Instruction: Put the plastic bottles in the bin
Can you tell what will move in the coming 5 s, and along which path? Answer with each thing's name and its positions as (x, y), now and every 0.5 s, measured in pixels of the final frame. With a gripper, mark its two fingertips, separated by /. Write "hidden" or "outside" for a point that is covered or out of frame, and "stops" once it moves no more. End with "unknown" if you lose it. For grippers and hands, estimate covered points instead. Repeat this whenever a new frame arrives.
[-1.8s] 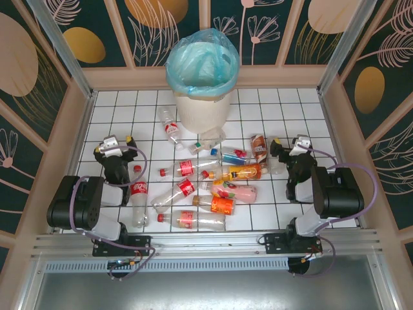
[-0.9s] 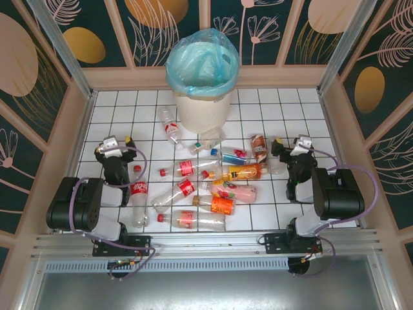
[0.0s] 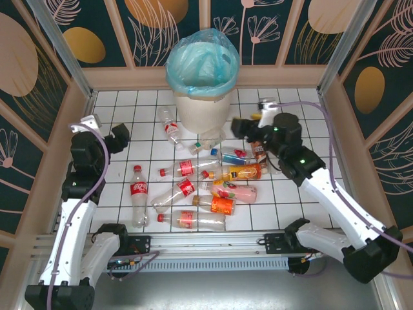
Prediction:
clear cola bottle with red label: (139, 197) (139, 197) (139, 197) (139, 197) (139, 197) (137, 197) (136, 198) (134, 195) (129, 176) (135, 114) (176, 40)
robot's left gripper: (99, 132)/(120, 125) (113, 148)/(132, 140) (102, 159)/(119, 147) (103, 165)/(120, 153) (107, 166)/(124, 155) (106, 165)/(123, 154) (106, 165)/(123, 154) (106, 165)/(123, 154) (101, 160)/(118, 150) (76, 121)/(92, 112) (125, 92)/(134, 86)
robot's right gripper: (234, 118)/(252, 116) (167, 156)/(180, 149) (139, 158)/(150, 154) (132, 162)/(144, 159) (132, 170)/(144, 167) (130, 170)/(140, 169) (130, 171)/(139, 170) (130, 170)/(136, 170) (126, 156)/(131, 156) (121, 72)/(128, 67) (180, 1)/outside

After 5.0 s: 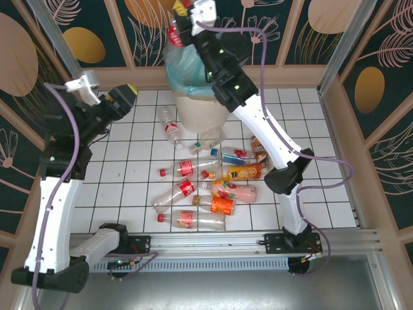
clear cola bottle with red label: (176, 40) (193, 61) (203, 77) (203, 85) (204, 90) stops
robot's left gripper: (124, 92)/(133, 86) (182, 98)/(194, 95) (174, 108)/(187, 105) (170, 110)/(184, 107) (159, 113)/(174, 110) (137, 159)/(152, 155) (138, 181)/(149, 172) (123, 181)/(133, 170) stops
robot's right gripper: (178, 1)/outside (203, 18)/(211, 15) (195, 52)/(202, 48) (192, 57)/(202, 52) (180, 51)/(194, 44) (155, 111)/(164, 98) (172, 169)/(174, 155) (164, 177)/(163, 162) (162, 177)/(161, 163) stops

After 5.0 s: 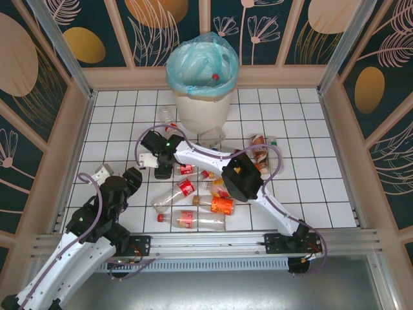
clear cola bottle with red label: (191, 167) (191, 166) (188, 159) (184, 147) (188, 111) (193, 79) (198, 46) (199, 43) (196, 58) (194, 74) (194, 83)
robot's left gripper: (123, 182)/(135, 171) (125, 183)/(136, 172) (114, 172)/(126, 160) (106, 157)/(119, 146) (126, 125)/(140, 116) (152, 95)/(166, 88) (162, 79)/(177, 75) (183, 88)/(198, 91) (184, 100)/(198, 106) (178, 96)/(194, 100) (178, 99)/(193, 103)
robot's right gripper: (161, 174)/(161, 162) (161, 172)/(161, 164) (157, 161)/(157, 155) (145, 139)/(147, 132) (163, 79)/(167, 72) (200, 12)/(206, 8) outside outside (195, 19)/(200, 15) (177, 56)/(182, 52) (180, 59)/(184, 56)

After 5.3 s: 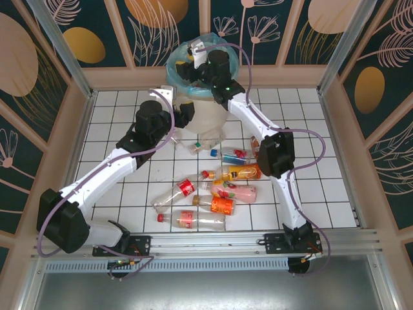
clear cola bottle with red label: (178, 192) (178, 192) (178, 192) (178, 192) (178, 192) (177, 193) (176, 193) (175, 193) (170, 196) (164, 206) (164, 206)
robot's left gripper: (174, 99)/(190, 102) (163, 94)/(180, 93) (154, 103)/(171, 100) (151, 141)/(167, 137) (157, 168)/(170, 164) (177, 178)/(188, 176) (185, 187)/(197, 187) (176, 181)/(191, 180) (162, 181)/(177, 177) (151, 189)/(166, 184) (148, 187)/(164, 181)
robot's right gripper: (177, 63)/(187, 56) (176, 57)/(187, 49) (175, 51)/(189, 41) (185, 91)/(195, 84) (187, 145)/(195, 141) (197, 163)/(204, 162) (198, 168)/(206, 167) (199, 169)/(207, 169) (193, 168)/(202, 169) (186, 169)/(196, 170) (185, 174)/(195, 174)

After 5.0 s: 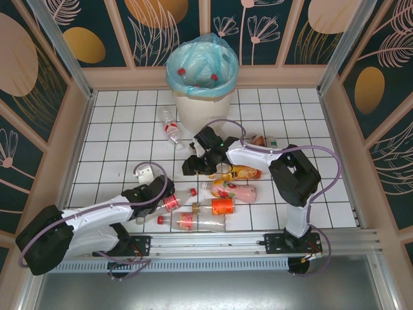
clear cola bottle with red label: (164, 206) (163, 205) (163, 205) (163, 205) (163, 205) (163, 205) (161, 203) (159, 196) (161, 185) (165, 172) (168, 159)
robot's left gripper: (148, 186)/(164, 181) (157, 175)/(173, 170) (162, 167)/(183, 171) (154, 150)/(173, 166) (168, 170)/(176, 193) (168, 182)/(174, 205) (165, 185)/(171, 206) (160, 188)/(165, 203) (159, 175)/(166, 186) (162, 161)/(170, 171) (160, 157)/(170, 167)
robot's right gripper: (185, 174)/(195, 174) (189, 178)/(199, 177) (191, 182)/(202, 184) (187, 183)/(197, 187) (185, 184)/(197, 187) (187, 181)/(199, 184) (183, 173)/(195, 176) (186, 165)/(197, 168) (184, 156)/(196, 158) (176, 144)/(187, 146) (172, 143)/(177, 144)

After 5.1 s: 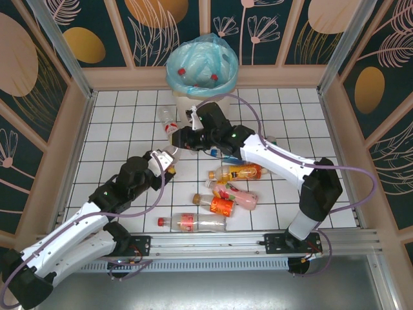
clear cola bottle with red label: (169, 157) hidden hidden hidden (212, 75) (210, 78) (209, 79) stops
robot's left gripper: (158, 155)/(171, 167) (138, 125)/(166, 138) (164, 122)/(186, 137) (161, 120)/(185, 131) (154, 125)/(178, 131) (148, 128)/(171, 130) (141, 133)/(165, 133) (143, 151)/(164, 145) (147, 182)/(165, 175) (145, 193)/(162, 183) (133, 189)/(147, 178)
robot's right gripper: (172, 141)/(177, 142) (171, 59)/(179, 58) (209, 24)/(218, 24) (214, 43)/(222, 42) (213, 54)/(220, 53) (211, 51)/(222, 49) (208, 49)/(219, 48) (180, 63)/(192, 59) (172, 132)/(181, 125) (175, 183)/(181, 173) (173, 213)/(176, 200)

